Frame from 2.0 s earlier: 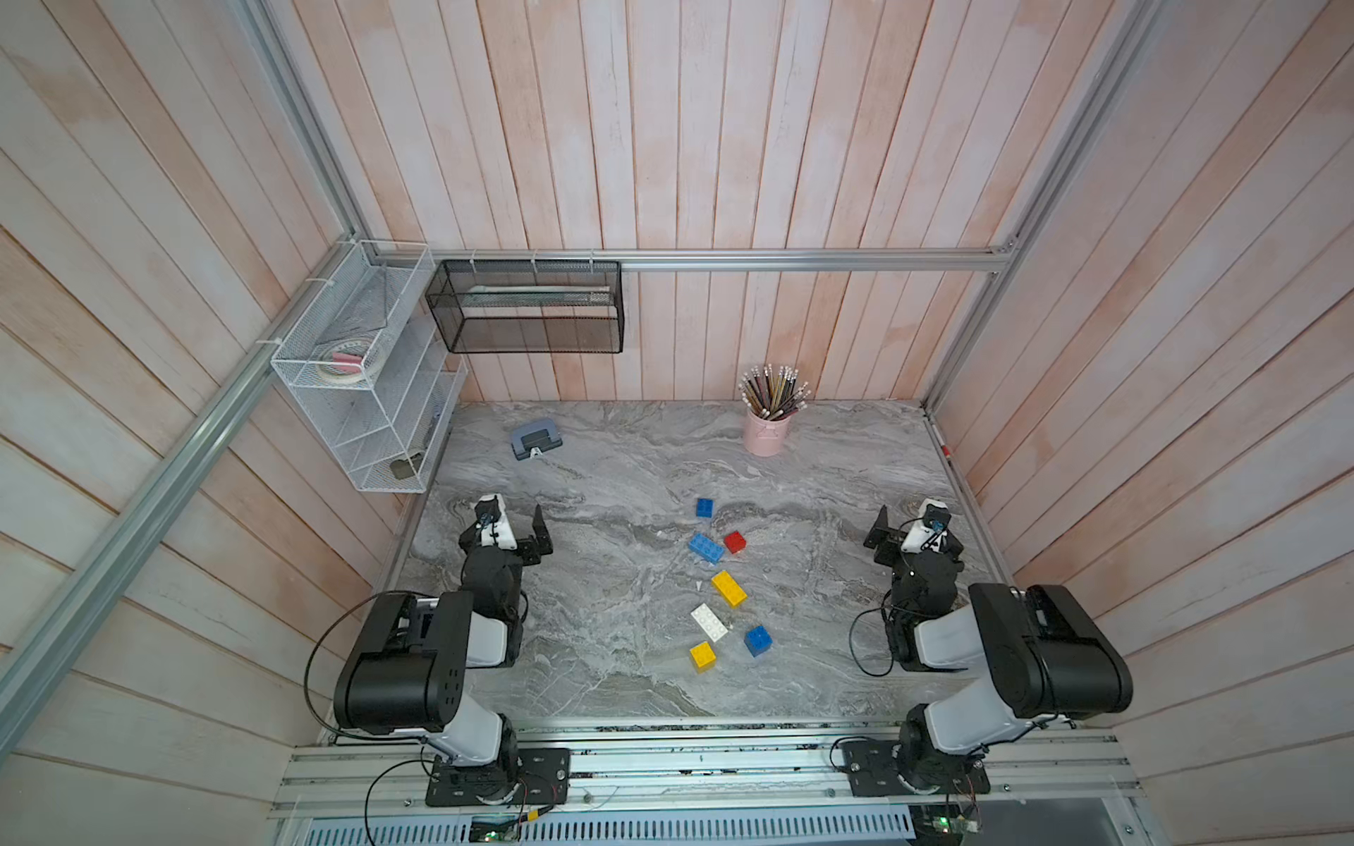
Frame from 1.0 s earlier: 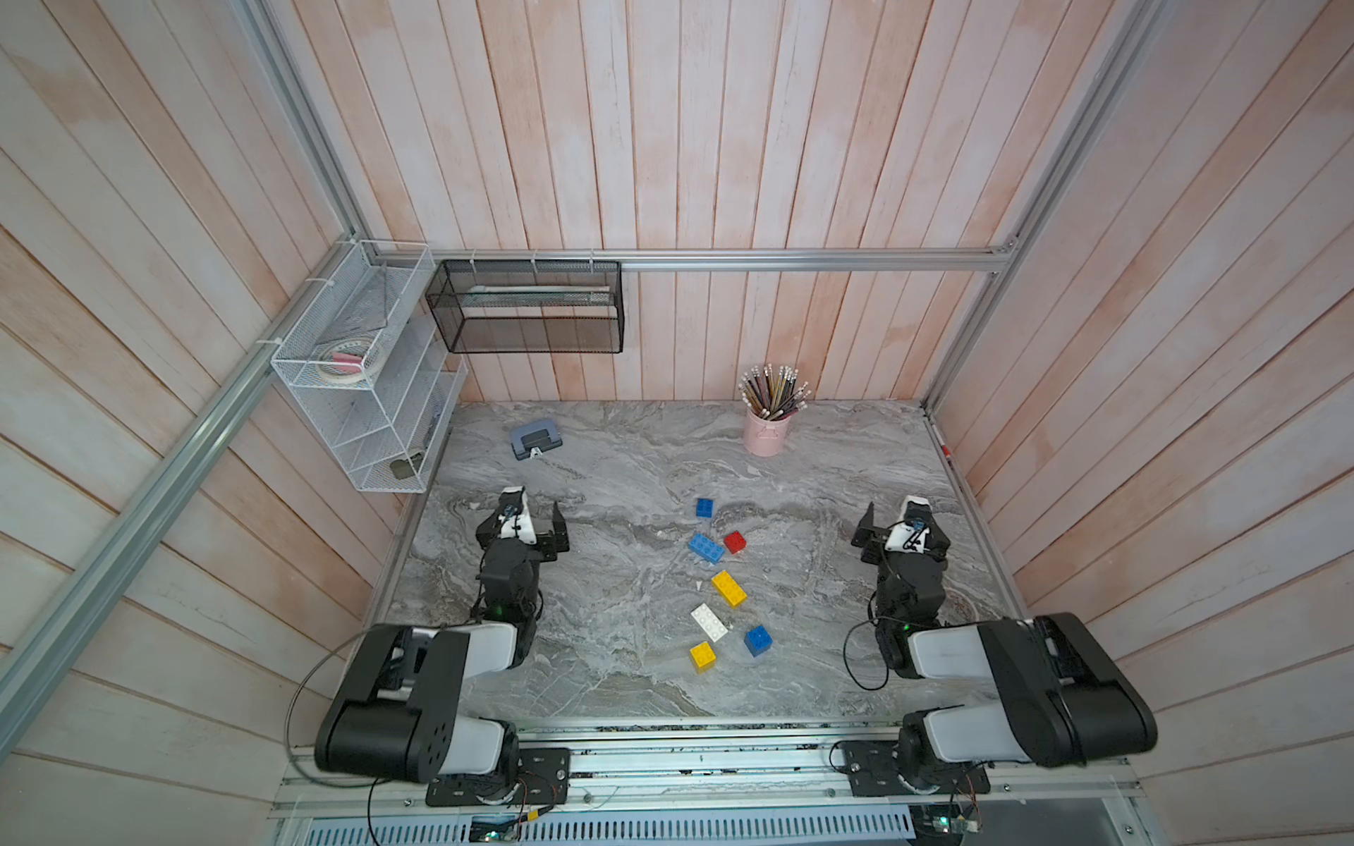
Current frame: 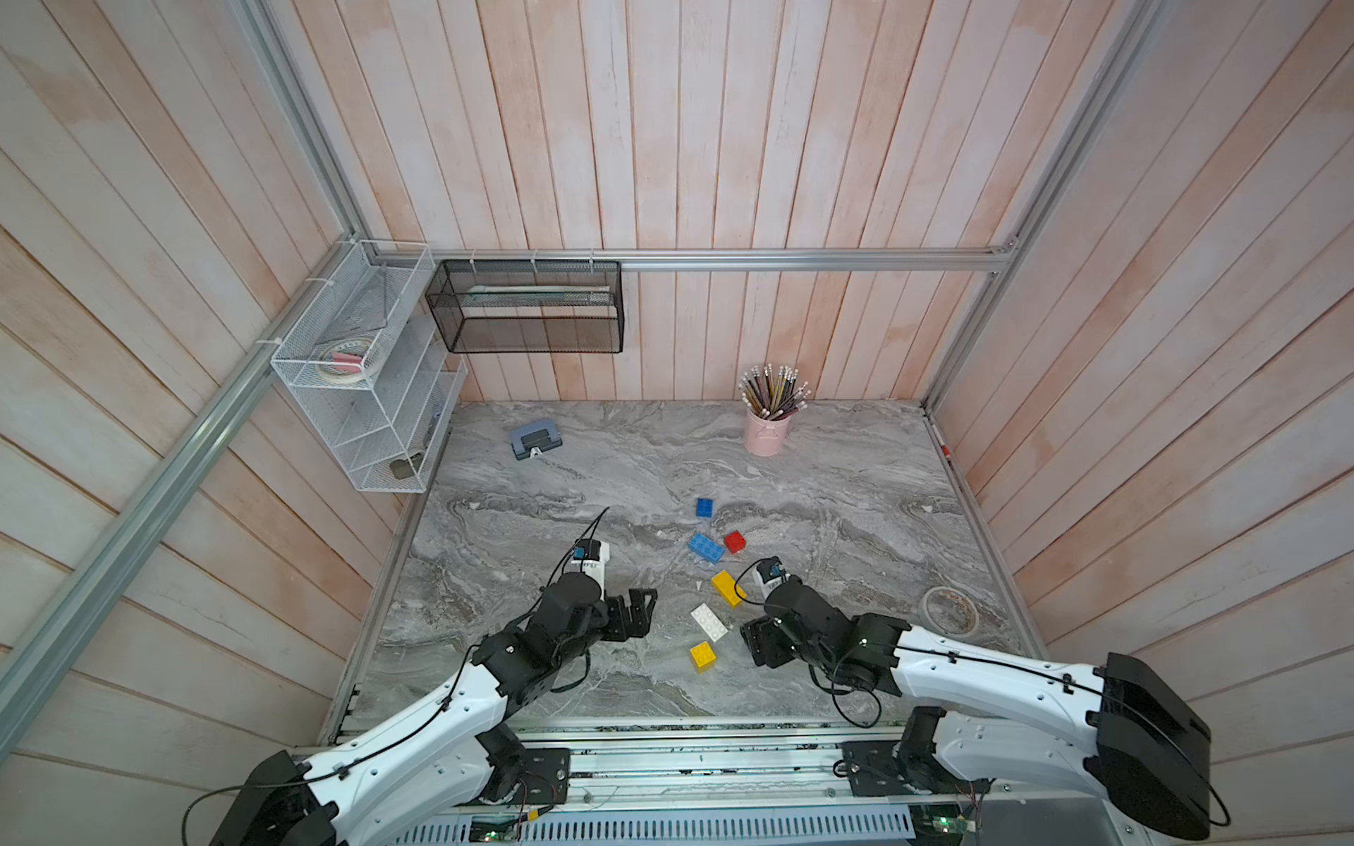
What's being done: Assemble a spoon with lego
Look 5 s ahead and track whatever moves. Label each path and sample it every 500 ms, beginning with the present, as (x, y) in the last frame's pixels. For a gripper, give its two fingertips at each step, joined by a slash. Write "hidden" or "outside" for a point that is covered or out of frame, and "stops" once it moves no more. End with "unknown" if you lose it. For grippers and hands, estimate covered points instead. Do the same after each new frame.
robot's right gripper: (743, 630)/(779, 615) (750, 640)/(769, 631) (736, 633)/(752, 625) (688, 645)/(703, 634) (692, 648)/(707, 638) (692, 649)/(708, 639) (694, 651)/(711, 642) (693, 653)/(709, 644) (676, 636)/(693, 629) (670, 613)/(687, 608) (654, 614)/(693, 604)

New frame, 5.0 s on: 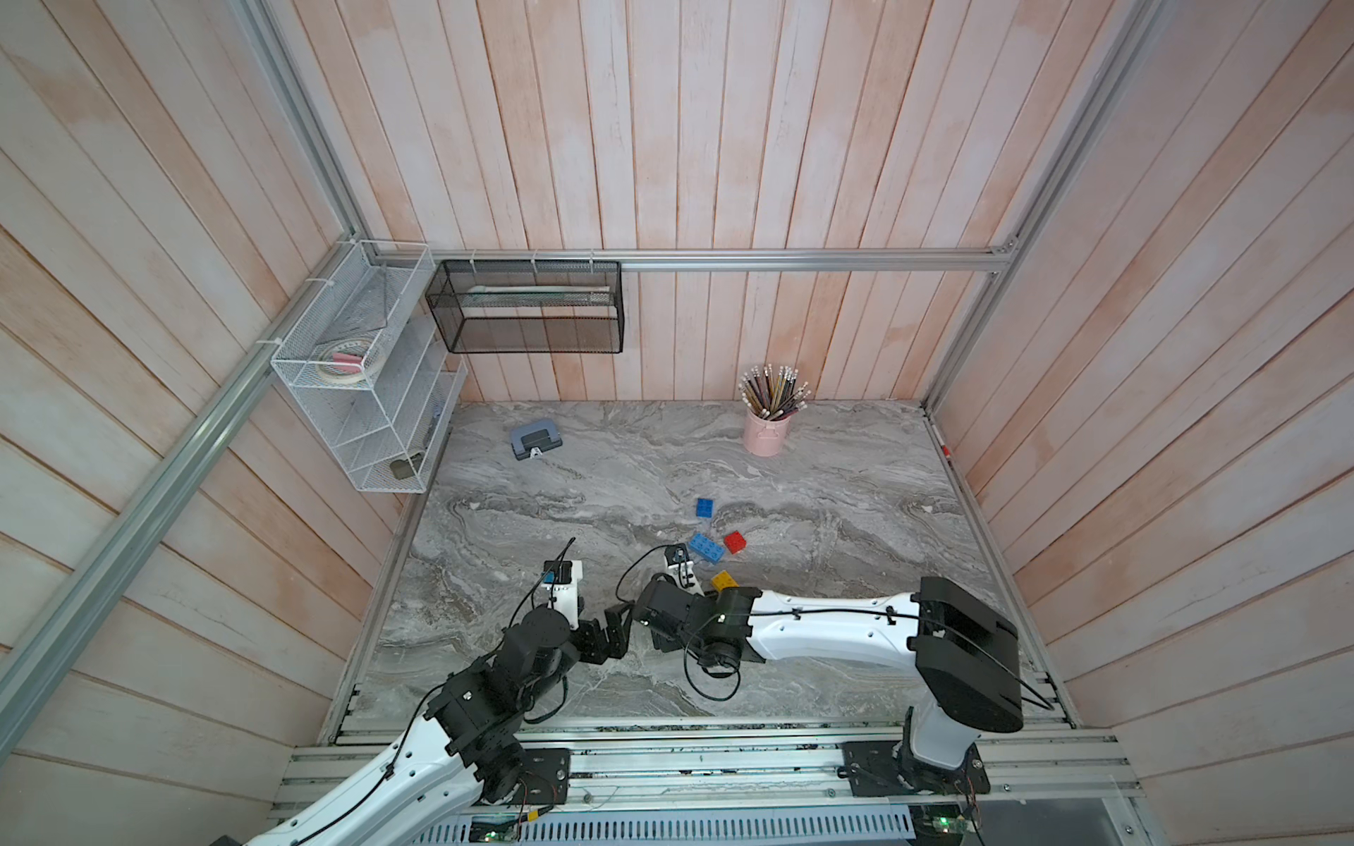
long yellow lego brick: (728, 588) (728, 588) (728, 588) (728, 588) (718, 582) (700, 571) hidden hidden hidden hidden hidden
robot's left gripper: (585, 600)/(634, 605) (597, 619)/(643, 623) (619, 649)/(661, 655) (615, 651)/(657, 658) (610, 644)/(654, 652) (609, 644)/(653, 653) (609, 644)/(653, 653) (609, 643)/(653, 653) (608, 637)/(653, 648) (588, 607)/(636, 617) (590, 609)/(637, 624)
robot's right gripper: (656, 615)/(695, 606) (708, 581)/(750, 574) (729, 596)/(765, 586) (715, 609)/(747, 608) (700, 583)/(732, 586) (695, 565)/(728, 566) (689, 568)/(724, 565) (686, 570)/(718, 566) (704, 561)/(738, 557) (668, 592)/(701, 583) (660, 603)/(694, 595)

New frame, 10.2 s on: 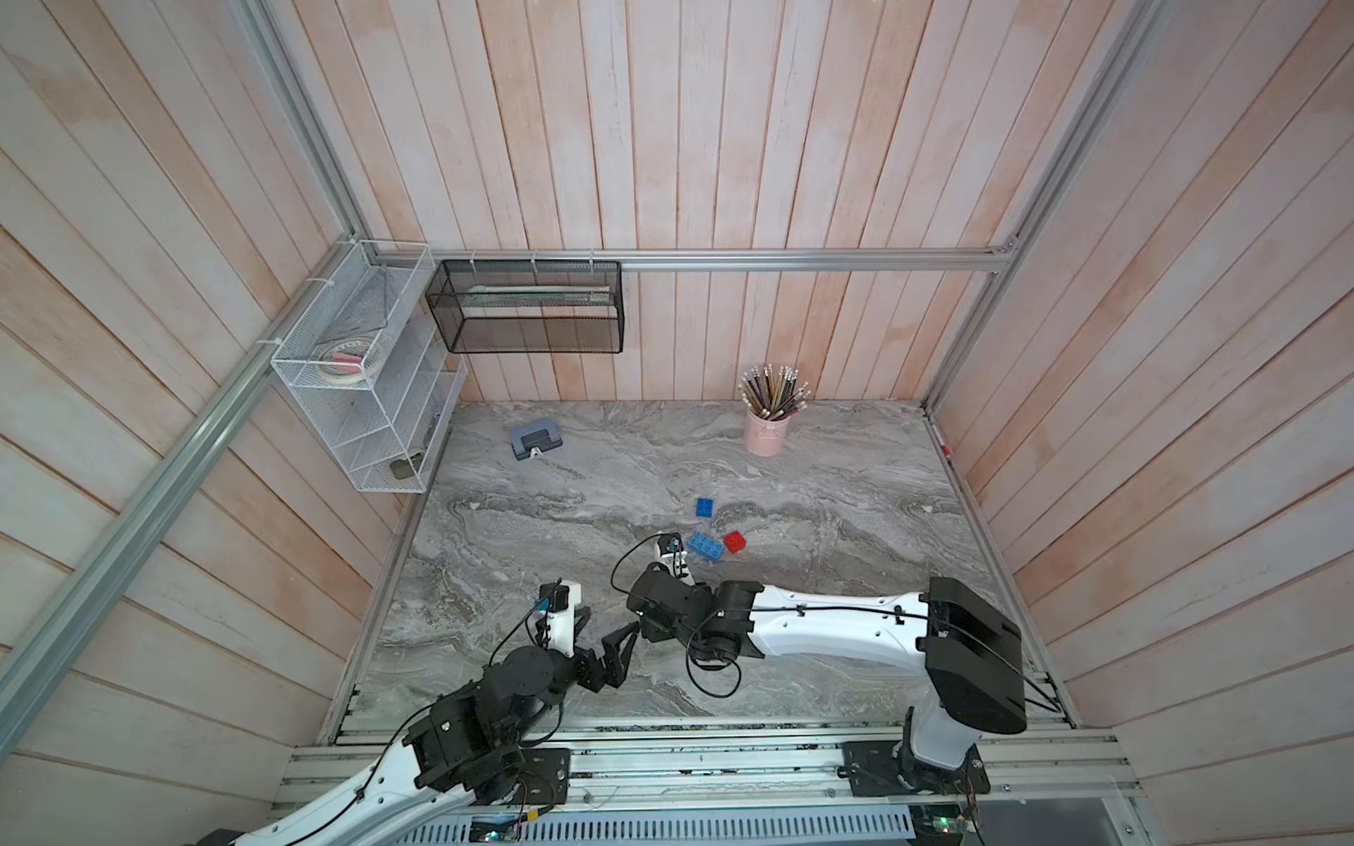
robot's right gripper: (643, 606)/(679, 599) (641, 607)/(678, 599) (640, 622)/(686, 610) (686, 581)/(736, 577) (707, 559)/(749, 566) (679, 540)/(716, 546) (675, 538)/(713, 539) (679, 541)/(716, 536) (680, 542)/(714, 536) (682, 542)/(712, 537) (692, 535)/(723, 530)

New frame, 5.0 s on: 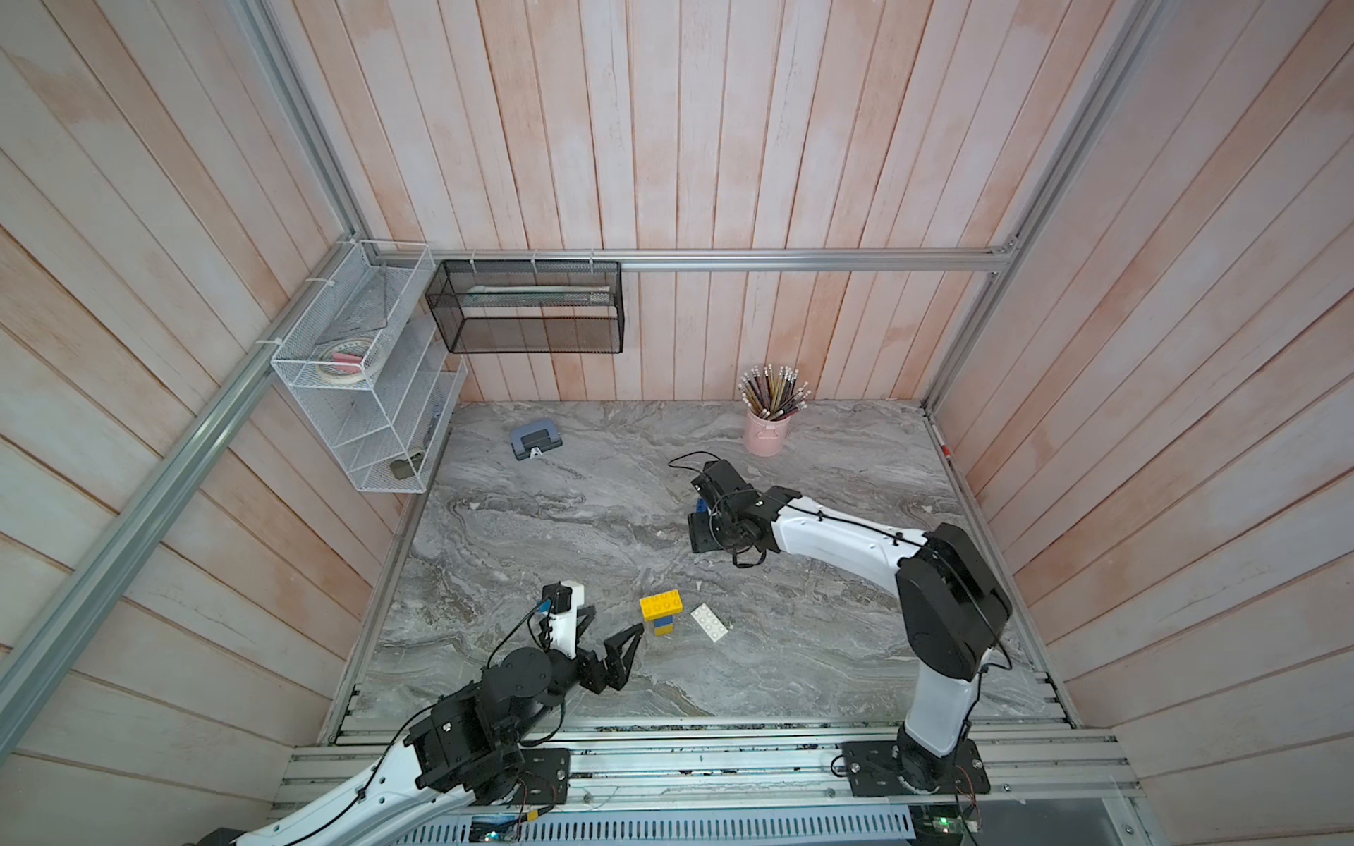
long light blue lego brick: hidden (688, 536) (653, 584) (652, 595) (653, 599) (650, 601) (645, 599) hidden hidden hidden hidden
robot's right gripper: (692, 535)/(723, 530) (668, 536)/(698, 531) (637, 587)/(667, 578) (639, 596)/(669, 587) (639, 597)/(669, 589) (635, 600)/(665, 591) (629, 599)/(660, 588) stops

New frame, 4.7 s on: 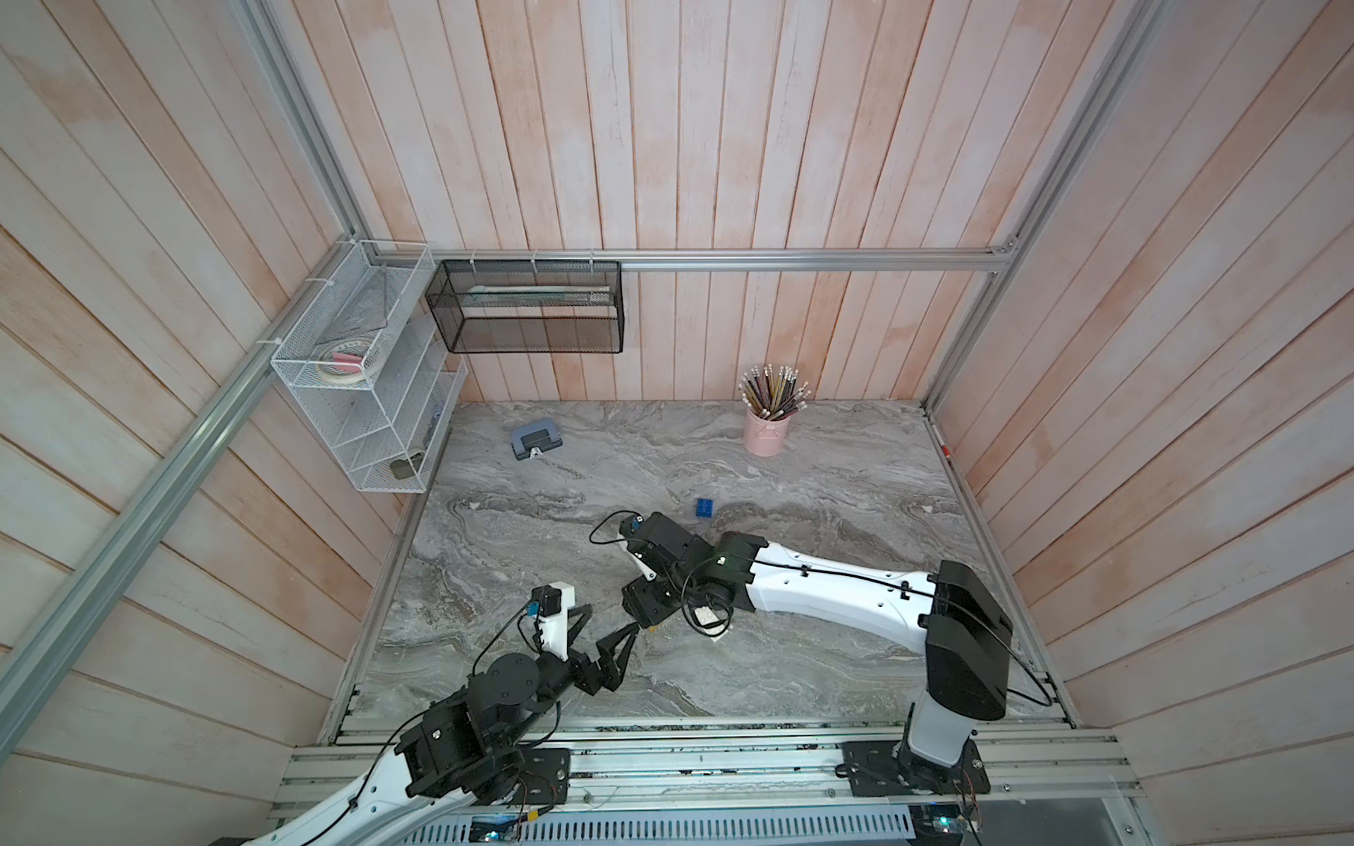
robot's left gripper: (592, 608)/(637, 626) (592, 608)/(637, 626) (592, 608)/(637, 627) (592, 608)/(637, 626) (592, 608)/(637, 627) (592, 608)/(637, 627) (592, 608)/(637, 627) (602, 619)/(647, 635) (622, 636)/(664, 647) (624, 631)/(665, 637) (622, 627)/(664, 631)
robot's right gripper: (627, 606)/(656, 586) (625, 609)/(654, 587) (625, 610)/(654, 588) (631, 606)/(661, 586) (637, 593)/(671, 579) (637, 591)/(674, 578) (635, 591)/(680, 577) (702, 538)/(749, 530) (751, 551)/(780, 544) (730, 547)/(756, 538) (725, 544)/(744, 537)

